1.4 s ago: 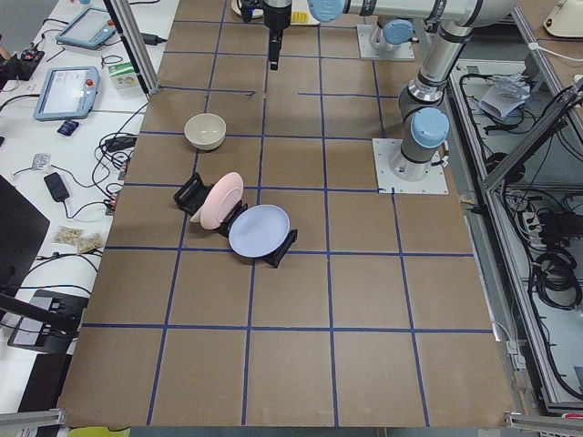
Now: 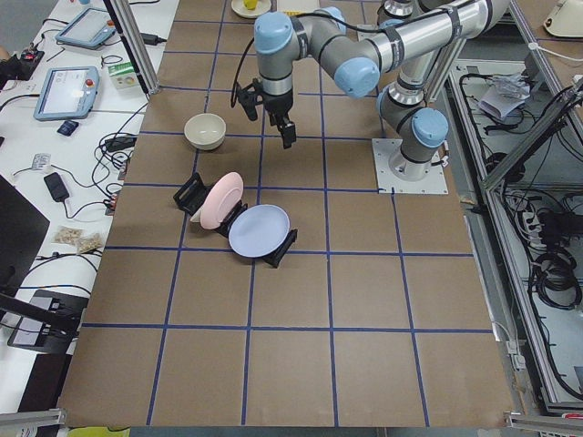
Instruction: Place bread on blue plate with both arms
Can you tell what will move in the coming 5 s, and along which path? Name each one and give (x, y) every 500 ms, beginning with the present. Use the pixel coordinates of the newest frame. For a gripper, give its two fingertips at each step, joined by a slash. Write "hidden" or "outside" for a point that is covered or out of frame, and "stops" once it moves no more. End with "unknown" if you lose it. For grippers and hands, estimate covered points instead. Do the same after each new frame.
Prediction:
left gripper: (287, 148)/(293, 142) (285, 186)/(292, 180) (283, 225)/(290, 217) (281, 253)/(289, 246) (281, 252)/(288, 245) (280, 252)/(287, 245) (280, 250)/(286, 244) (280, 246)/(287, 240) (280, 244)/(287, 238) (279, 246)/(285, 240) (277, 248)/(284, 243)

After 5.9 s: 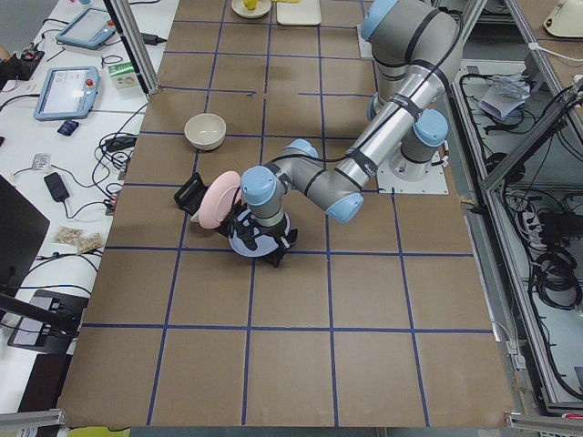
blue plate: (259, 231) (259, 231) (259, 231) (259, 231) (262, 228) (265, 213) (270, 174) (274, 135) (270, 107) (266, 87) (265, 89)
yellow ridged bread: (288, 0) (289, 0) (289, 1) (290, 1) (290, 1) (290, 1) (290, 1) (290, 1) (287, 2) (284, 6) (276, 23)
left gripper: (282, 251)/(289, 245) (282, 252)/(287, 247) (282, 252)/(286, 248) (282, 251)/(285, 249) (282, 247)/(285, 245) (283, 232)/(286, 229) (285, 192)/(288, 190) (287, 153)/(289, 150) (282, 124)/(285, 122) (276, 103)/(278, 101) (266, 103)/(270, 99)
right gripper: outside outside outside outside outside outside outside outside outside (277, 7)/(277, 3) (268, 24)/(268, 20)

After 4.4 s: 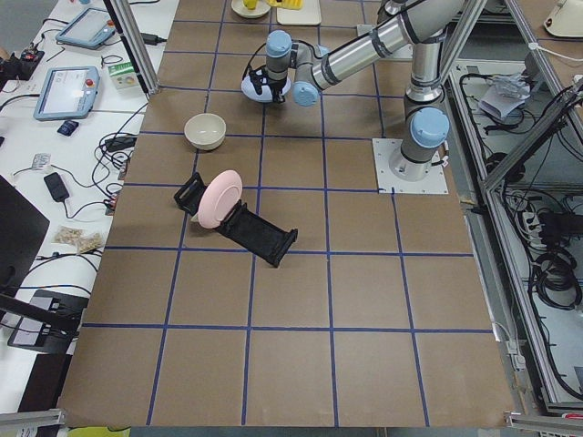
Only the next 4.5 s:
yellow ridged bread: (285, 3) (277, 20) (273, 43) (271, 71) (271, 81) (273, 84) stops
left gripper: (278, 103)/(280, 101) (268, 103)/(272, 100) (264, 90)/(268, 86) (264, 68)/(266, 65) (266, 64)/(267, 60) (269, 67)/(270, 63) (272, 70)/(273, 66) (272, 69)/(273, 65) (273, 65)/(274, 61) (273, 61)/(274, 57)
right gripper: (279, 4)/(279, 0) (270, 21)/(270, 17) (266, 44)/(266, 40) (265, 71)/(265, 66) (265, 81)/(265, 76) (266, 84)/(266, 79) (267, 87)/(267, 82) (269, 77)/(269, 72) (271, 70)/(271, 65) (271, 67)/(271, 64)

